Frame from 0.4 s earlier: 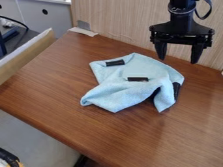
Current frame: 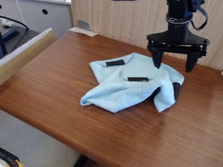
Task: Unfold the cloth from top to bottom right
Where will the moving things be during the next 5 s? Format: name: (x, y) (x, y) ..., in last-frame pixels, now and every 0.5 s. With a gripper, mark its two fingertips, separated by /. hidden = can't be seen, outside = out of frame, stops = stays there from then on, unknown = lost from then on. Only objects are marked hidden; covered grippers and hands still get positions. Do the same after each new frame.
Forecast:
light blue cloth: (135, 83) (135, 83) (135, 83) (135, 83) (135, 83) (135, 83) (135, 84) (135, 85) (136, 86) (137, 88) (137, 95)
black robot gripper: (158, 68)/(188, 72) (147, 68)/(173, 73) (136, 68)/(158, 74) (129, 69)/(146, 76) (134, 81)/(149, 89) (134, 82)/(148, 89) (134, 81)/(144, 87) (135, 80)/(140, 84) (139, 79)/(142, 82) (149, 84)/(152, 88) (152, 117)/(156, 123)

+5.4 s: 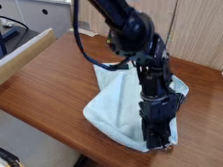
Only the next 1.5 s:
black robot gripper: (148, 142)/(152, 149) (145, 140)/(154, 151) (146, 134)/(159, 151) (156, 124)/(171, 145)

